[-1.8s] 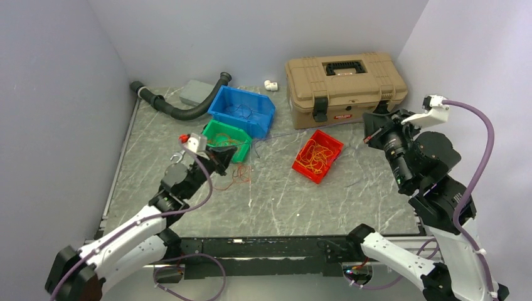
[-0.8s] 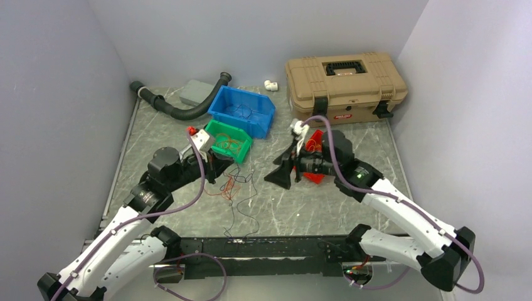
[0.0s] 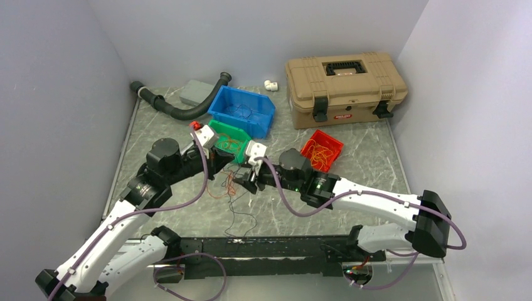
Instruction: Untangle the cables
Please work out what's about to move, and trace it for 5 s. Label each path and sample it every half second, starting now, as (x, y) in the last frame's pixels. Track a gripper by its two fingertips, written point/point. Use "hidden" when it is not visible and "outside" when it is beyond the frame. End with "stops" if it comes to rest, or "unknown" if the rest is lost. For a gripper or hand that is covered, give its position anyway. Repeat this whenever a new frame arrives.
thin dark purple cable: (239, 212) (259, 200) (278, 192) (273, 191) (260, 195) (260, 198) (261, 197) (258, 197) (251, 197) (246, 194) (247, 187)
thin dark purple cable: (232, 179) (208, 163) (179, 165) (185, 171) (206, 176) stops
thin orange cable: (225, 185) (213, 175) (187, 189) (182, 186) (193, 178) stops
robot's left gripper: (234, 156)/(234, 156) (202, 140)/(202, 140) (148, 144)/(148, 144) (168, 143)/(168, 143) (196, 147)/(196, 147) (195, 149)/(195, 149) stops
robot's right gripper: (233, 179)/(238, 166) (271, 161)/(271, 161) (324, 152)/(324, 152) (282, 157)/(282, 157) (280, 190)/(281, 190) (257, 202)/(278, 194) (278, 190)/(300, 191) (268, 199)/(290, 203) (244, 196)/(268, 194) (260, 197)/(261, 197) (260, 182)/(261, 182)

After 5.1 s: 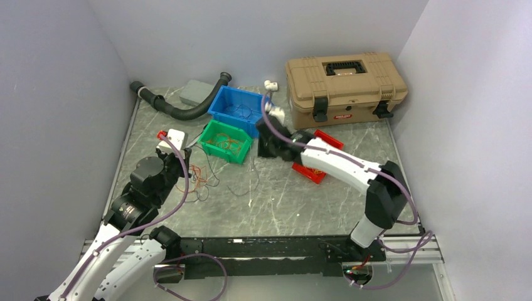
thin dark purple cable: (248, 177) (252, 107) (253, 69) (247, 93) (244, 110) stops
robot's right gripper: (260, 151)/(260, 151) (252, 90)/(252, 90) (251, 64)/(252, 64) (238, 83)/(238, 83) (234, 103)/(239, 103) (230, 103)/(246, 104) (267, 113)/(278, 117) (273, 123)/(279, 132) (271, 123)/(275, 133) (273, 123)/(276, 130) (273, 115)/(276, 123)

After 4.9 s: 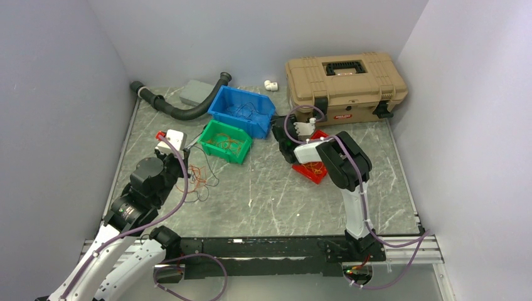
thin dark purple cable: (205, 176) (203, 176) (203, 176) (203, 177) (206, 179) (209, 184) (216, 190) (240, 180) (253, 174) (262, 171) (262, 172)
thin orange cable: (194, 179) (193, 179) (192, 179) (192, 179) (195, 180) (202, 181) (219, 182) (235, 174) (247, 172) (256, 171) (256, 172)
robot's left gripper: (189, 149)/(189, 149) (188, 149)/(188, 149) (188, 149)/(188, 149) (188, 149)/(188, 149) (189, 149)/(189, 149) (210, 152)/(210, 152) (228, 150)/(228, 150) (221, 153)/(239, 166) (230, 161)/(246, 171) (243, 155)/(256, 168) (256, 153)/(265, 164)
robot's right gripper: (274, 117)/(277, 125) (276, 120)/(276, 120) (262, 110)/(262, 110) (237, 88)/(252, 96) (240, 114)/(255, 113) (230, 172)/(238, 158) (229, 165)/(231, 161) (247, 142)/(247, 141) (258, 147)/(258, 146) stops

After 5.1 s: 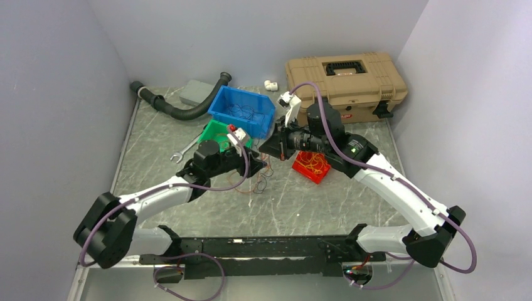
thin dark purple cable: (263, 172) (285, 170) (329, 155) (320, 153) (311, 151) (291, 122) (266, 71) (248, 68) (243, 103) (243, 110) (244, 110)
thin orange cable: (255, 172) (261, 163) (252, 165) (242, 156) (231, 146) (226, 142) (227, 144) (226, 143) stops
robot's left gripper: (260, 155)/(266, 163) (261, 155)/(261, 155) (247, 158)/(247, 158) (244, 122)/(244, 122) (223, 120)/(223, 120) (212, 141)/(212, 141) (217, 143)/(218, 143) (210, 135)/(224, 134) (189, 142)/(211, 144) (183, 148)/(208, 152) (193, 158)/(216, 161)
robot's right gripper: (260, 148)/(260, 148) (283, 131)/(284, 131) (328, 111)/(328, 111) (315, 116)/(316, 116) (313, 115)/(314, 115) (279, 110)/(280, 110) (258, 54)/(258, 53) (242, 53)/(242, 53) (232, 95)/(240, 95) (237, 92)/(255, 93) (284, 122)/(304, 121)

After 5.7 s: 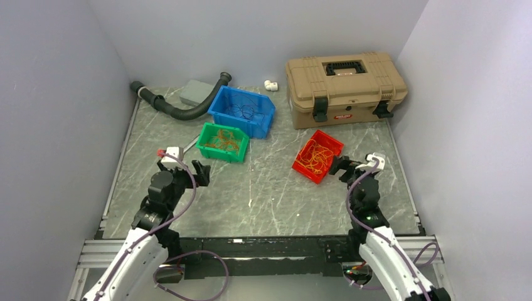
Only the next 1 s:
robot's left gripper: (186, 165)/(209, 166) (167, 158)/(191, 159) (165, 145)/(187, 146)
robot's right gripper: (335, 156)/(357, 161) (342, 155)/(365, 160) (344, 145)/(367, 150)

